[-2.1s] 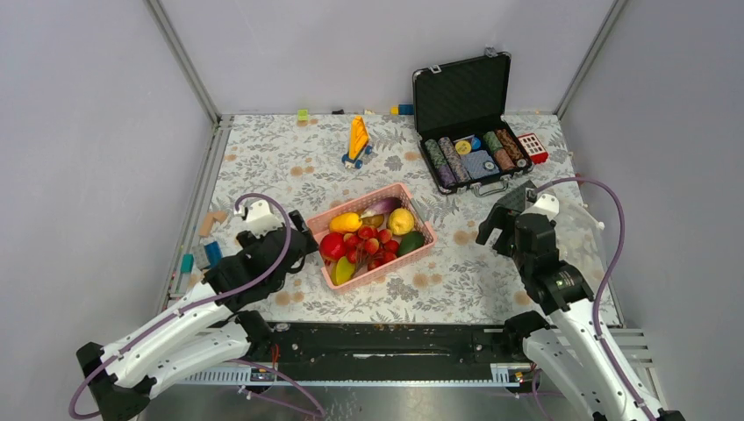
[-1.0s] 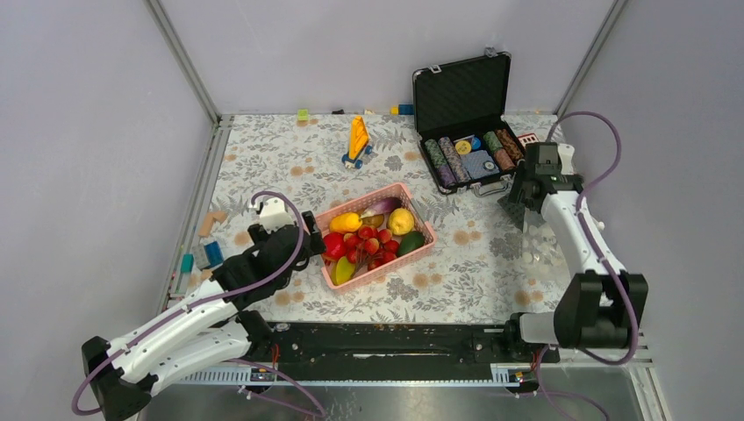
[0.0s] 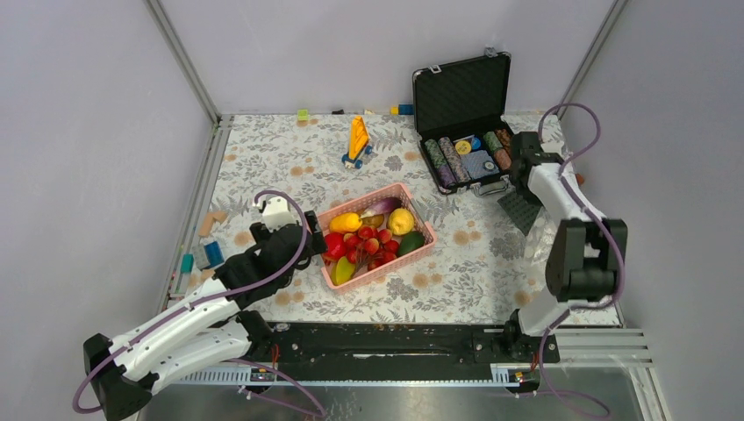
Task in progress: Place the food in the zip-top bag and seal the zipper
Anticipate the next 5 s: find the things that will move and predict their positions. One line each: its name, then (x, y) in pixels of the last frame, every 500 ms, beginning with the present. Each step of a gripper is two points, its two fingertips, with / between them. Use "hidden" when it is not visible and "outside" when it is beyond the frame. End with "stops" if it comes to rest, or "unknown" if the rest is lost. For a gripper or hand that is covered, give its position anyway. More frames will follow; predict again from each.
clear zip-top bag: (553, 230) (512, 214) (445, 219) (420, 218) (425, 216) (427, 216) (424, 216) (419, 214) (413, 208) (409, 216) (397, 223)
left gripper: (310, 213)/(323, 241) (312, 214)/(325, 244) (324, 209)/(347, 238) (341, 200)/(369, 229) (353, 202)/(380, 225) (372, 221)/(383, 232) (377, 218)/(384, 226) (382, 205)/(385, 210) (390, 201)/(391, 205) (390, 207)/(391, 210) (370, 204)/(371, 207)
right gripper: (514, 181)/(523, 186) (510, 181)/(512, 190) (448, 219)/(451, 224) (415, 243)/(418, 247) (404, 246)/(408, 251) (400, 245)/(404, 250) (412, 237)/(405, 250) (439, 223)/(411, 250) (415, 209)/(423, 242) (401, 189)/(400, 229) (394, 185)/(395, 217)

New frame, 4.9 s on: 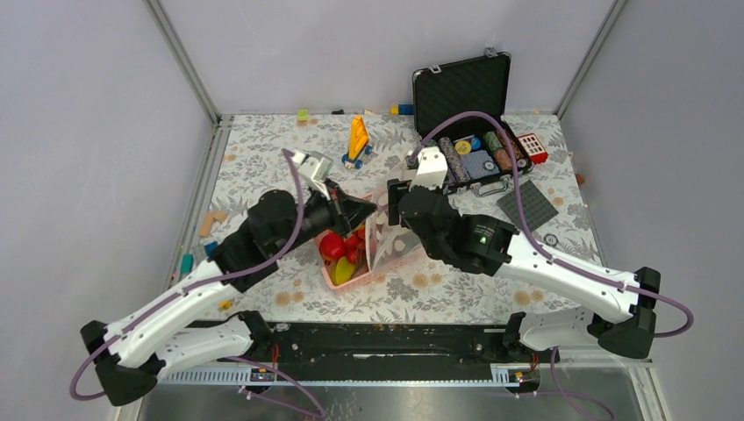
clear zip-top bag: (400, 226) (375, 206) (331, 202) (297, 219) (297, 248) (303, 268) (293, 240) stops
left gripper: (375, 205)/(377, 208) (327, 195)/(327, 200) (292, 182)/(292, 188) (283, 203)/(287, 225) (288, 219)/(290, 237) (292, 228)/(292, 236) (282, 225)/(282, 231) (283, 232)/(283, 238) stops
right gripper: (391, 184)/(392, 219) (422, 198)/(422, 205) (358, 198)/(361, 204) (308, 219)/(312, 224) (322, 239)/(328, 248) (349, 246)/(356, 263) (358, 208)/(362, 240) (354, 221)/(375, 241) (362, 227)/(381, 234) (366, 218)/(382, 226) (369, 212)/(382, 220)

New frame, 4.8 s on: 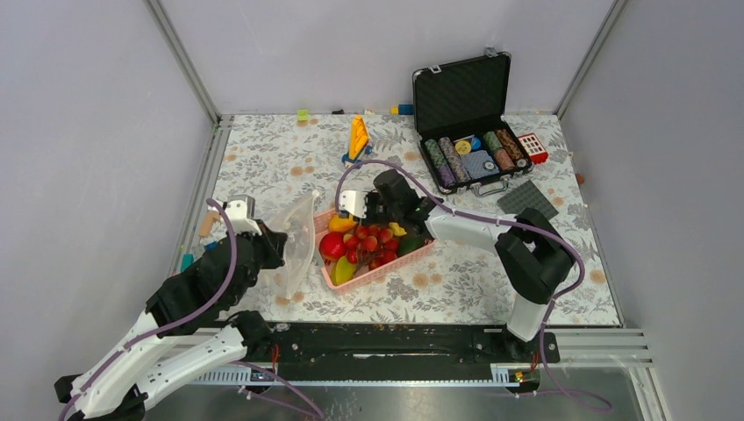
purple eggplant: hidden hidden (373, 200) (328, 220) (301, 239) (309, 250) (303, 256) (287, 263) (292, 258) stops
left gripper: (286, 234)/(285, 240) (294, 231)/(293, 237) (294, 231)/(293, 237) (289, 231)/(288, 237) (284, 231)/(283, 237) (280, 231)/(278, 236) (277, 231)/(276, 236) (275, 231)/(274, 236) (271, 230)/(271, 235) stops
right gripper: (367, 213)/(382, 221) (372, 209)/(382, 219) (374, 180)/(370, 191) (329, 195)/(324, 206) (296, 217)/(297, 227) (297, 233)/(310, 244) (292, 234)/(309, 250) (282, 243)/(304, 260) (308, 236)/(330, 258) (359, 210)/(366, 234) (345, 224)/(365, 218)

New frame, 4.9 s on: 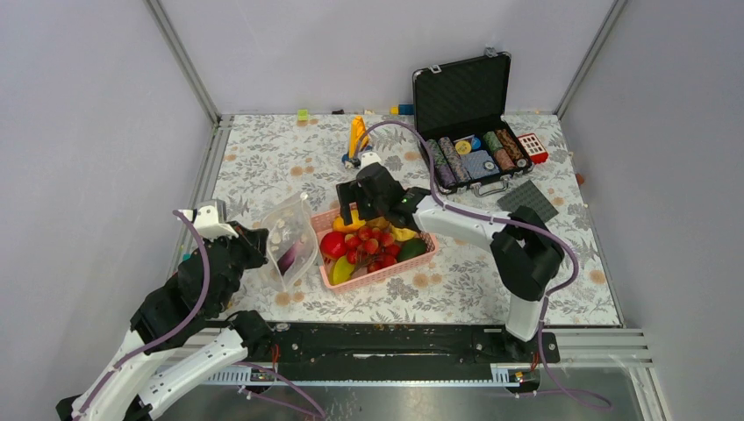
purple eggplant: (288, 257) (285, 256) (282, 255) (281, 255) (281, 255) (281, 255) (282, 258) (286, 251) (289, 243) stops
orange-yellow mango: (349, 221) (348, 222) (348, 222) (351, 215) (334, 224) (290, 232) (285, 229) (275, 266) (270, 269) stops
right gripper: (346, 223)/(366, 217) (338, 228)/(359, 223) (342, 232)/(360, 227) (346, 223)/(360, 228) (337, 221)/(337, 237) (301, 223)/(289, 242) (280, 221)/(292, 247) (274, 228)/(293, 258) (319, 225)/(333, 257) (365, 218)/(375, 242) (383, 219)/(400, 239)

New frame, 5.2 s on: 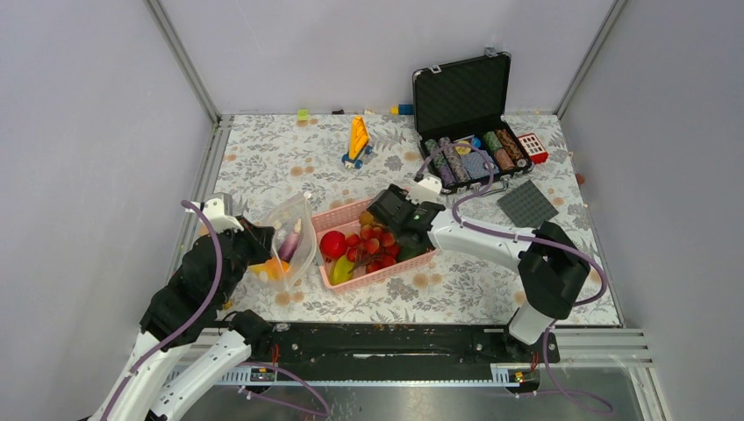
round yellow fruit: hidden hidden hidden hidden (396, 226) (379, 217) (342, 223) (311, 231) (304, 231) (296, 230) (294, 232)
right gripper: (385, 221)/(406, 241) (384, 222)/(405, 241) (384, 224)/(404, 242) (384, 224)/(403, 242) (385, 216)/(401, 239) (373, 207)/(384, 231) (346, 212)/(342, 233) (320, 218)/(308, 238) (308, 217)/(302, 240) (297, 216)/(297, 241) (292, 217)/(297, 245)

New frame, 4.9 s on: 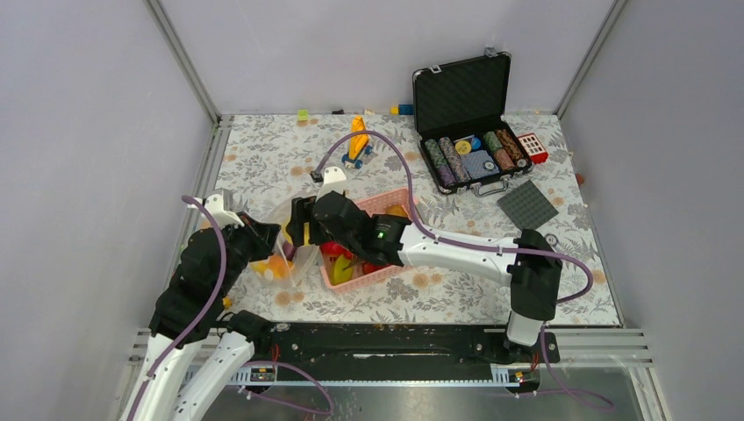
right gripper: (291, 216)/(295, 244) (296, 221)/(302, 247) (301, 225)/(309, 249) (307, 230)/(315, 252) (312, 234)/(322, 255) (317, 239)/(329, 257) (323, 243)/(336, 260) (328, 248)/(342, 263) (333, 252)/(349, 265) (339, 257)/(356, 268) (340, 263)/(356, 272)

